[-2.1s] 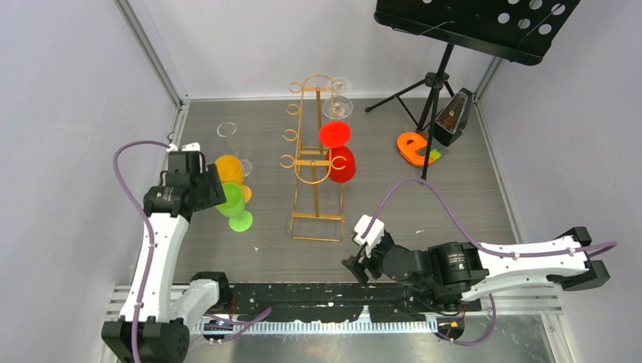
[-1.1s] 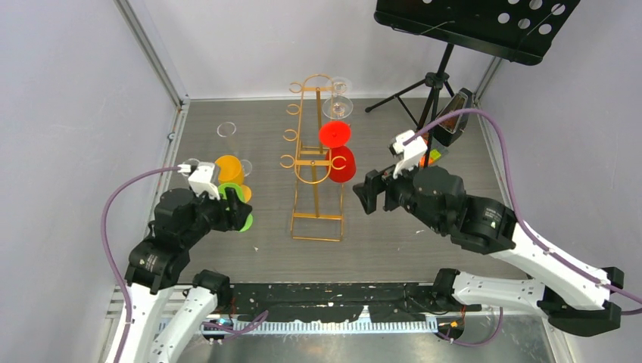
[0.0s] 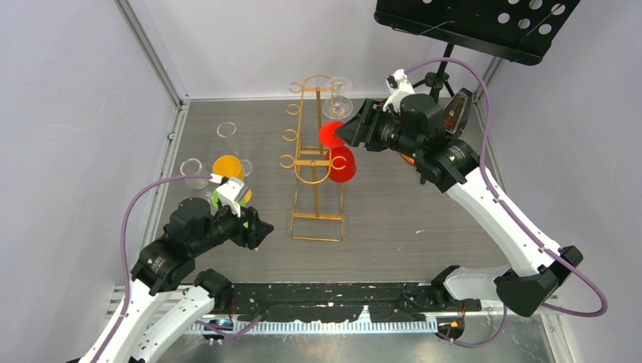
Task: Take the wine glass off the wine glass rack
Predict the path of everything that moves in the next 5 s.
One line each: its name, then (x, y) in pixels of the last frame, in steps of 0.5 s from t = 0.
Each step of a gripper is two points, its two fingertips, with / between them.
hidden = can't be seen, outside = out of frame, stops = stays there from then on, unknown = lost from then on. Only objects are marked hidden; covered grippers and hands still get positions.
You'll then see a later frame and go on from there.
red wine glass: (338, 152) (341, 151) (344, 149) (339, 142) (341, 143) (343, 142) (349, 143) (357, 147) (369, 163) (374, 191) (358, 222)
robot's left gripper: (257, 215)/(273, 226) (257, 215)/(272, 226) (257, 215)/(273, 226) (257, 215)/(273, 226) (256, 215)/(272, 226) (256, 215)/(272, 225) (256, 215)/(272, 225) (254, 214)/(271, 224) (253, 213)/(273, 225) (256, 217)/(280, 228) (266, 228)/(287, 232)
robot's right gripper: (337, 131)/(353, 133) (337, 131)/(346, 133) (336, 130)/(341, 131) (336, 130)/(337, 130) (337, 130)/(338, 130) (347, 127)/(348, 127) (351, 125)/(352, 125) (363, 128)/(363, 128) (381, 151)/(382, 151) (381, 190)/(381, 190) (362, 226)/(363, 226)

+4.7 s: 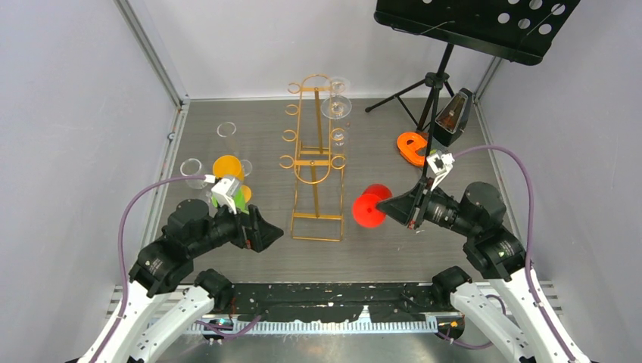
red wine glass: (372, 206) (345, 238) (318, 240) (294, 238) (280, 233) (280, 224) (278, 233) (273, 254) (272, 269) (270, 278) (267, 281)
robot's left gripper: (260, 221)/(283, 230) (269, 233)/(287, 235) (276, 244)/(290, 240) (280, 248)/(290, 242) (283, 248)/(289, 245) (287, 247)/(288, 247) (284, 254)/(284, 254) (273, 275)/(273, 276) (265, 291)/(265, 291) (263, 298)/(263, 299) (260, 300)/(261, 300)
robot's right gripper: (377, 204)/(377, 204) (349, 243)/(350, 243) (325, 257)/(325, 256) (301, 263)/(301, 262) (287, 268)/(287, 267) (281, 263)/(282, 262) (290, 271)/(292, 249) (307, 265)/(312, 237) (309, 275)/(308, 248) (296, 283)/(292, 258) (287, 287)/(284, 275)

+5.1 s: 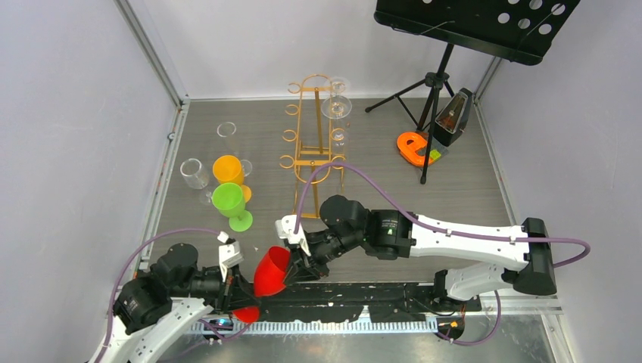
red wine glass: (266, 282) (266, 282) (309, 263) (358, 238) (408, 202) (411, 181) (406, 169) stops
robot's left gripper: (260, 300)/(260, 301) (259, 290)/(263, 307) (253, 263)/(264, 287) (251, 246)/(266, 267) (253, 240)/(269, 261) (254, 239)/(271, 259) (251, 238)/(269, 259) stops
robot's right gripper: (285, 283)/(284, 279) (285, 283)/(285, 282) (320, 274)/(319, 273) (369, 246)/(370, 245) (405, 207)/(406, 206) (403, 181)/(404, 181) (398, 160)/(398, 160) (396, 158)/(396, 158) (393, 149)/(407, 145) (393, 123)/(412, 120) (370, 108)/(386, 109)

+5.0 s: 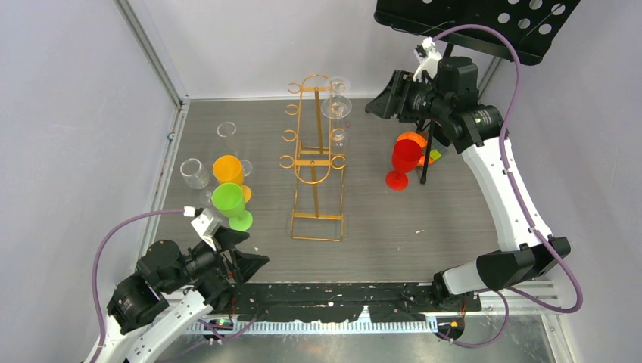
clear champagne flute: (338, 119) (338, 119) (338, 119) (338, 119) (338, 120) (335, 119) (334, 116) (335, 114) (343, 115) (352, 117) (362, 140)
robot's right gripper: (368, 107)/(384, 109) (353, 104)/(367, 110) (343, 104)/(353, 110) (342, 104)/(347, 106) (342, 104)/(343, 104) (340, 102)/(341, 103) (339, 99)/(339, 100) (341, 96)/(342, 96) (351, 93)/(352, 94) (359, 97)/(359, 98) (370, 113)/(370, 113)

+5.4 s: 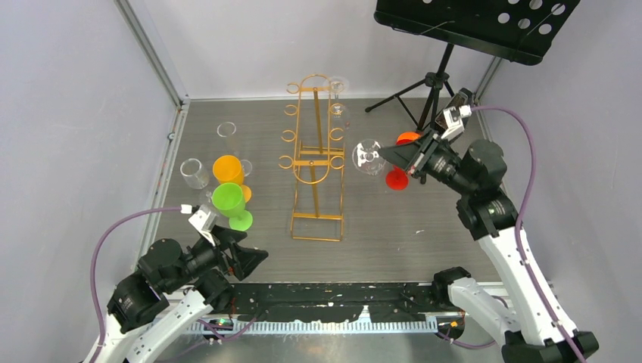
clear champagne flute: (369, 157) (376, 197) (378, 234) (354, 255) (322, 254) (299, 251) (275, 250) (266, 250) stops
robot's left gripper: (247, 235)/(267, 251) (243, 235)/(262, 244) (245, 237)/(262, 241) (248, 242)/(261, 239) (263, 256)/(270, 247) (276, 262)/(280, 245) (282, 261)/(283, 242) (284, 255)/(283, 245) (284, 249)/(284, 248) (284, 251)/(284, 250) (283, 269)/(283, 269)
robot's right gripper: (381, 150)/(381, 150) (390, 192)/(391, 192) (386, 222)/(386, 222) (358, 248)/(358, 248) (322, 254)/(323, 253) (299, 257)/(299, 256) (276, 261)/(276, 260) (265, 269)/(265, 268) (265, 273)/(265, 271) (272, 278)/(272, 266) (292, 266)/(294, 243)

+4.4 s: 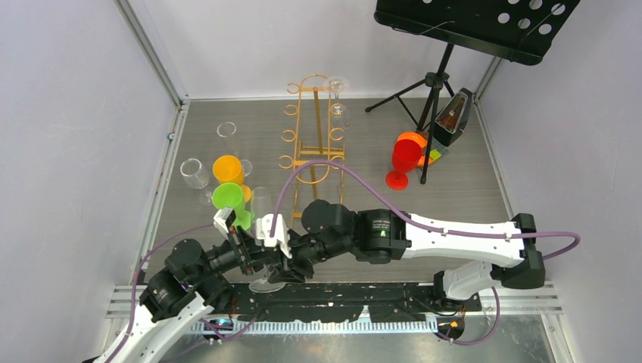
clear champagne flute: (264, 241) (267, 244) (259, 256) (259, 277) (258, 285) (258, 287) (257, 287) (260, 286) (268, 283) (283, 278) (312, 268)
robot's left gripper: (284, 250)/(284, 249) (284, 266)/(284, 266) (271, 284)/(272, 284) (262, 306)/(263, 307) (257, 315)/(257, 316) (256, 316)/(256, 317) (256, 316)/(256, 317) (255, 315)/(255, 317) (257, 300)/(258, 319) (257, 291)/(261, 313) (253, 268)/(265, 286)
robot's right gripper: (270, 278)/(270, 269) (289, 268)/(291, 245) (309, 263)/(313, 239) (315, 264)/(319, 235) (303, 275)/(297, 244) (292, 277)/(284, 251) (287, 277)/(283, 265) (283, 273)/(283, 272) (289, 274)/(289, 273) (310, 270)/(310, 269) (336, 265)/(335, 264)

